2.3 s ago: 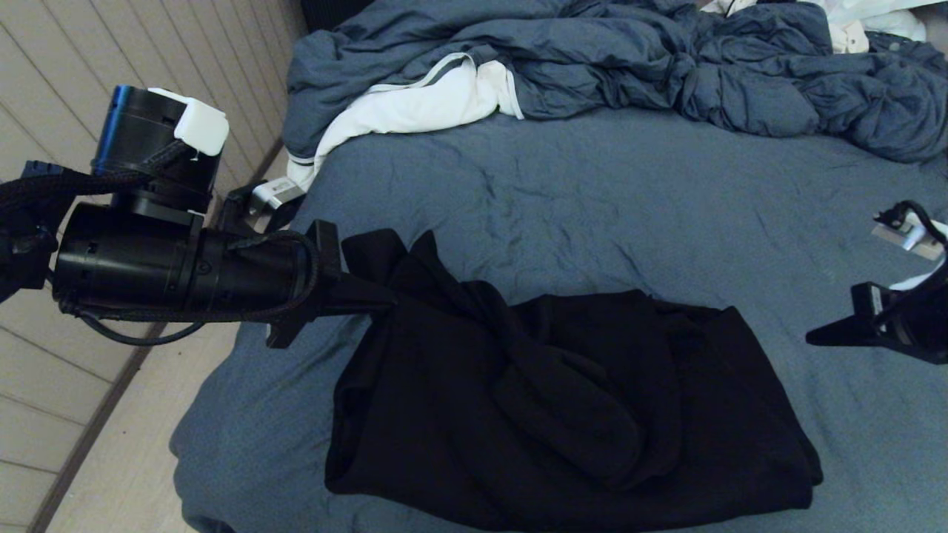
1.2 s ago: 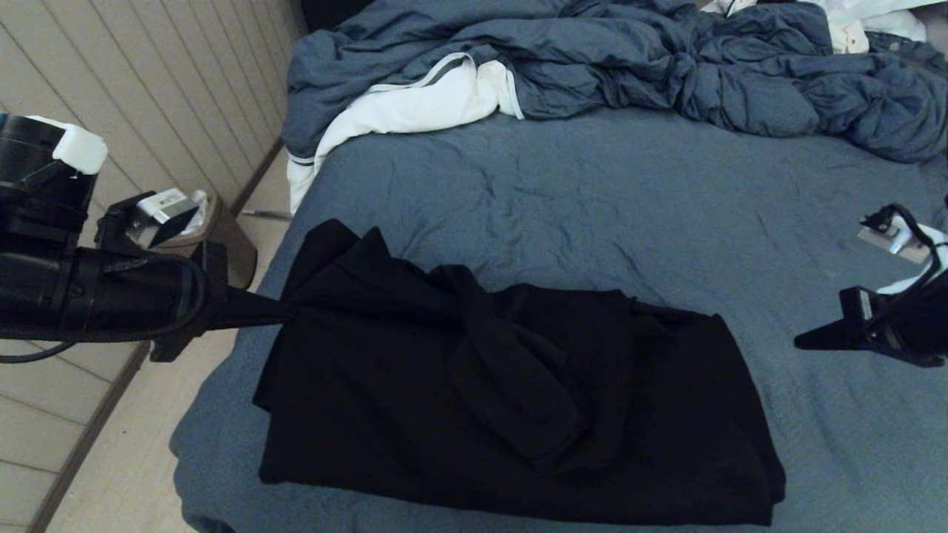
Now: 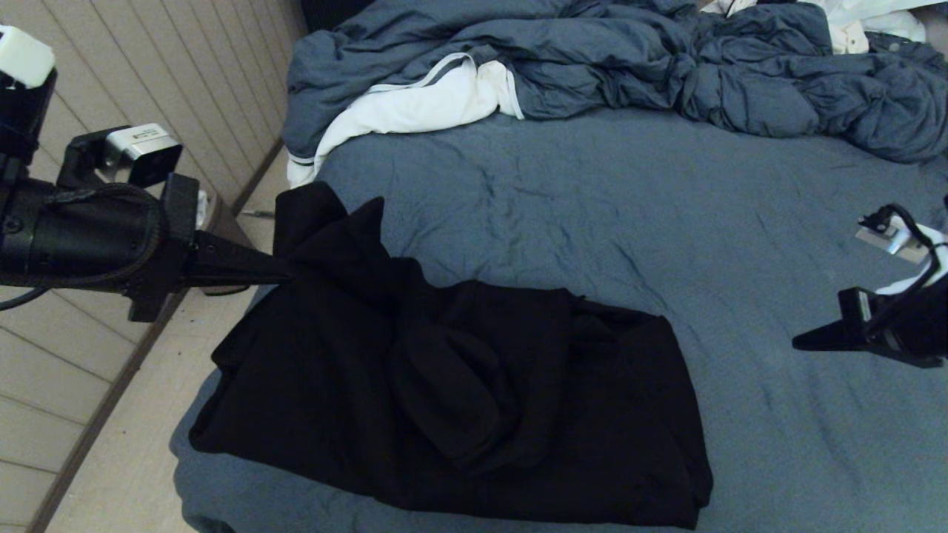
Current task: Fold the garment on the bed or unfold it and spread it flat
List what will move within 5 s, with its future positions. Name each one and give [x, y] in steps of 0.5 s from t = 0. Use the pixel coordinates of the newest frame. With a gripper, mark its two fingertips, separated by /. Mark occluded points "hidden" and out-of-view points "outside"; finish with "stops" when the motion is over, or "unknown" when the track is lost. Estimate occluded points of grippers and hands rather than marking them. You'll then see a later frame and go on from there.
black hoodie: [450, 388] [492, 385] [535, 385] [551, 390] [563, 397] [563, 397] [555, 393] [548, 391] stops
robot's left gripper: [291, 270]/[292, 268] [435, 229]/[437, 228] [583, 291]/[585, 290] [649, 354]/[652, 354] [633, 393]/[635, 393] [618, 395]/[663, 401] [629, 364]/[718, 371] [617, 323]/[725, 326] [623, 331]/[738, 336] [602, 260]/[735, 248] [456, 241]/[524, 226]
robot's right gripper: [802, 342]/[804, 343] [801, 345]/[804, 345] [791, 352]/[793, 352] [787, 366]/[789, 367] [784, 375]/[786, 376] [781, 377]/[783, 378] [777, 378]/[779, 378] [770, 377]/[772, 378] [770, 380]/[772, 381] stops

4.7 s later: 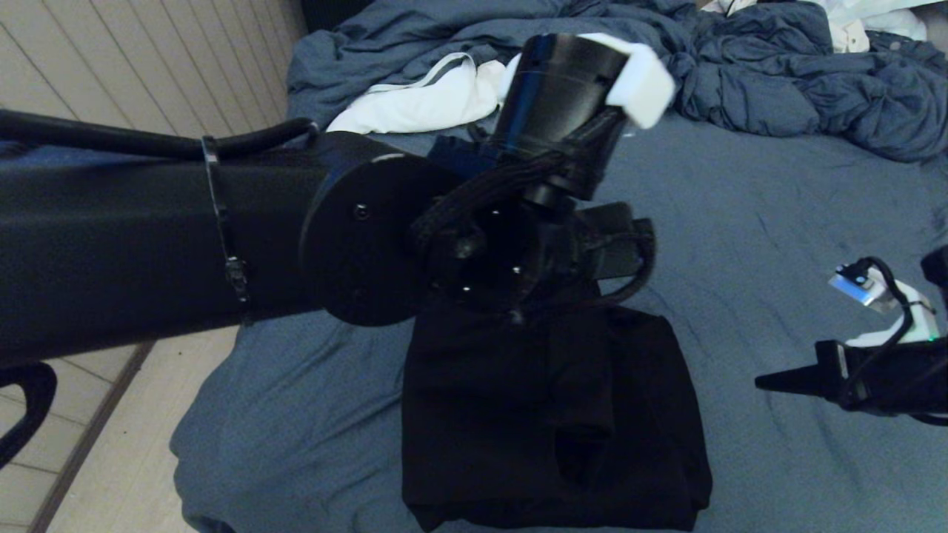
black hoodie: [548, 391] [548, 391] [548, 391] [554, 393] [564, 397] [571, 401] stops
robot's left gripper: [540, 250]/[649, 234] [438, 234]/[487, 221] [429, 298]/[431, 298] [440, 330]/[442, 330] [516, 335]/[518, 335] [547, 375]/[548, 375] [569, 352]/[570, 352] [581, 376]/[583, 376] [553, 352]/[555, 351] [487, 311]/[489, 310] [505, 354]/[507, 353]
robot's right gripper: [765, 381]/[767, 382] [761, 381]/[763, 381] [761, 366]/[763, 367] [757, 367]/[758, 368] [751, 367]/[753, 368] [669, 327]/[671, 327] [605, 316]/[607, 316] [595, 344]/[597, 344] [602, 356]/[603, 356] [603, 361]/[605, 361] [605, 352]/[606, 352]

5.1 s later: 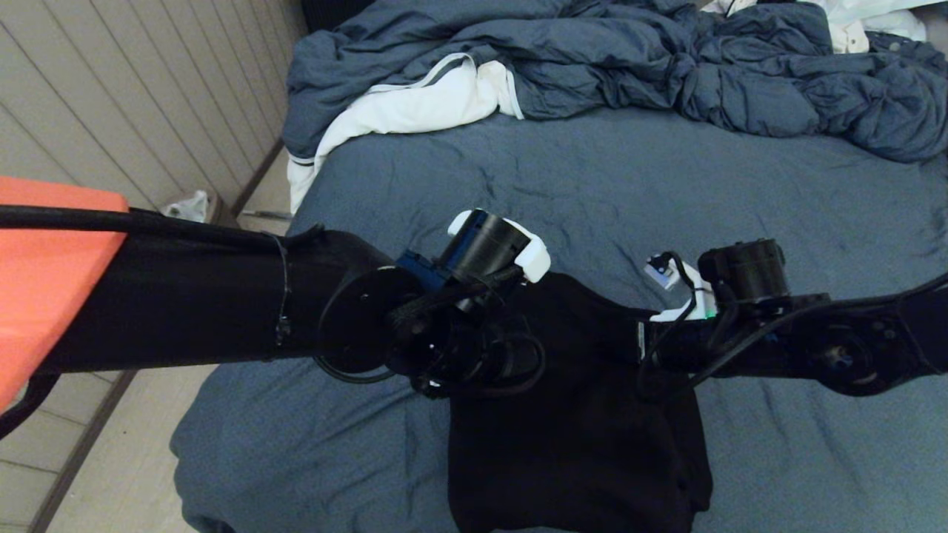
robot's left gripper: [512, 362]/[513, 362] [535, 383]/[537, 383] [537, 358]/[539, 357] [535, 357]/[536, 356] [513, 330]/[514, 329] [499, 310]/[500, 310] [462, 255]/[464, 254] [269, 272]/[271, 272] outside outside outside
robot's right gripper: [605, 346]/[606, 347] [589, 319]/[590, 319] [591, 372]/[592, 372] [618, 420]/[620, 420] [645, 416]/[646, 416] [660, 408]/[661, 408] [689, 330]/[690, 330] [819, 336]/[820, 336] [918, 451]/[921, 451] outside outside

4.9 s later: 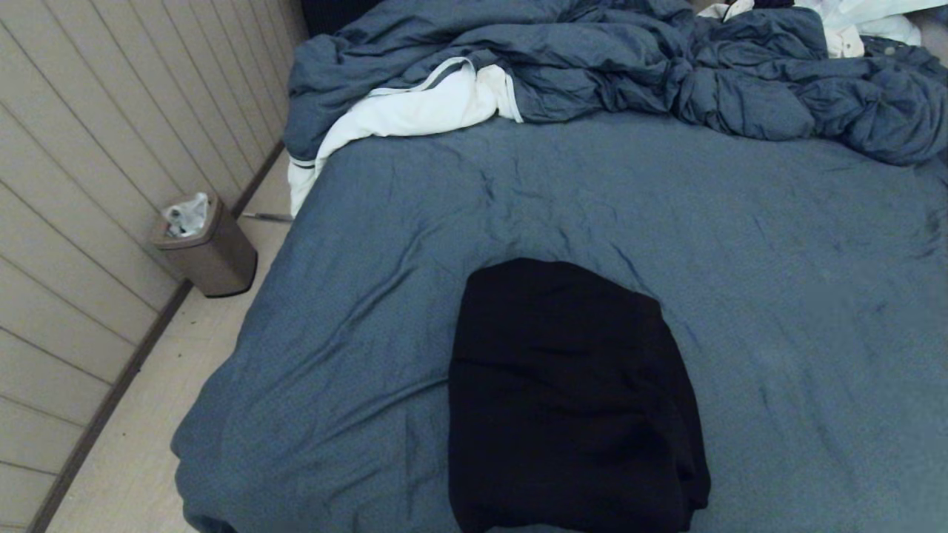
robot's left gripper: outside outside outside outside outside outside outside outside outside outside [236, 280]/[238, 280]

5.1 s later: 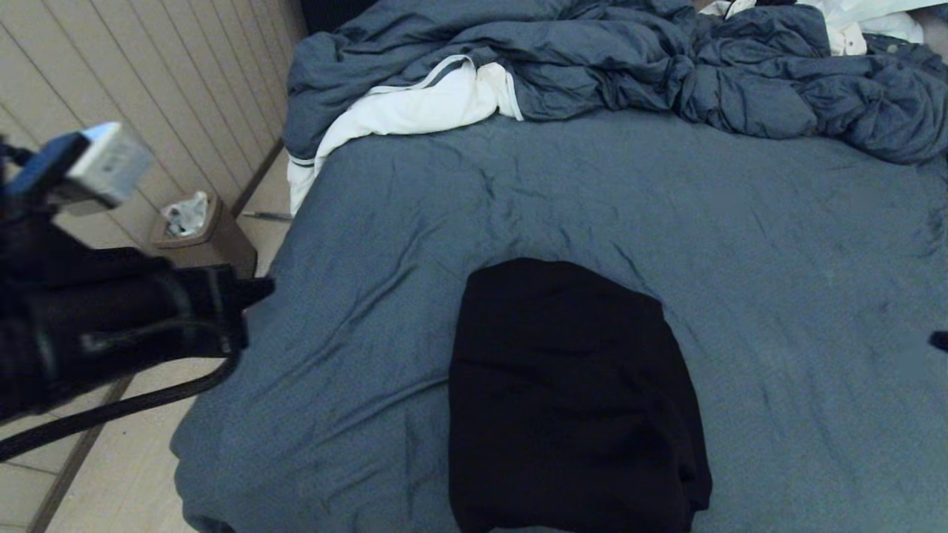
black hoodie: [575, 401] [575, 401] [575, 401] [574, 402] [572, 403] [570, 404] [569, 402] [558, 396] [532, 392] [509, 395] [504, 397]
robot's left gripper: [272, 278]/[274, 278] [520, 263]/[523, 263] [598, 369]/[637, 384] [581, 388]/[654, 424] [578, 407]/[658, 455] [548, 419]/[622, 464] [555, 411]/[587, 429] [544, 352]/[547, 353] [395, 331]/[398, 331] [334, 338]/[336, 337] [312, 361]/[342, 357]
robot's right gripper: [935, 328]/[938, 329] [815, 354]/[818, 355] [861, 312]/[864, 314] [889, 300]/[892, 302] [885, 305]/[888, 307] [890, 303]/[892, 304] [895, 299]/[898, 300] [899, 299]/[901, 301] [910, 295]/[912, 296] [912, 295]/[915, 296] [904, 297]/[906, 299]

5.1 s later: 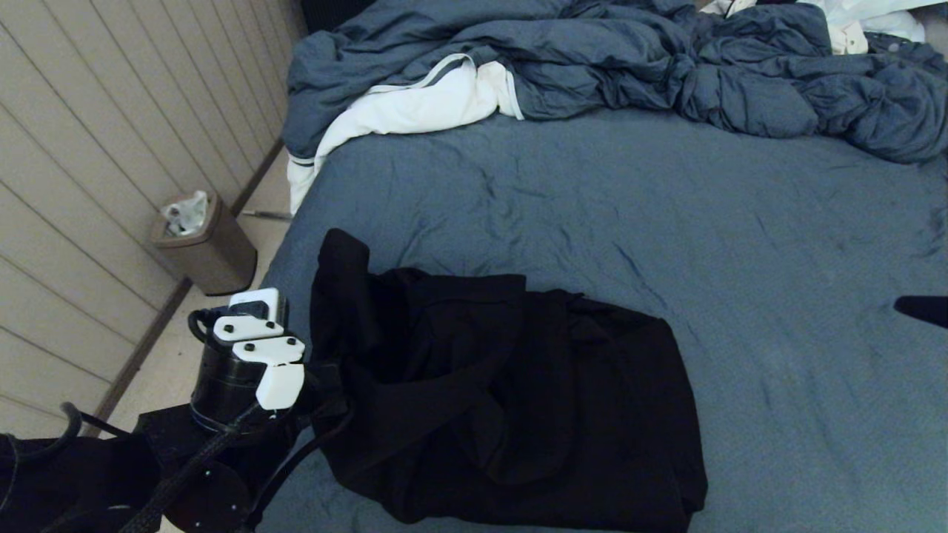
black hoodie: [504, 397] [500, 397] [496, 397] [491, 398] [477, 400] [468, 401] stops
robot's left gripper: [301, 358]/[344, 351] [207, 305]/[287, 283] [266, 283]/[367, 274] [379, 322]/[392, 322] [323, 345]/[324, 344] [264, 347]/[266, 347] [283, 306]/[285, 305] [358, 271]/[360, 271] [367, 299]/[369, 298] [359, 309]/[361, 309] [363, 316]/[365, 316]
robot's right gripper: [903, 298]/[906, 299] [897, 301]/[899, 302] [894, 303]/[896, 304] [894, 302]/[897, 303] [890, 305]/[892, 307] [875, 307]/[878, 308] [807, 288]/[809, 289] [693, 220]/[694, 220] [562, 265]/[564, 266] [509, 336]/[511, 335] [527, 413]/[530, 410]

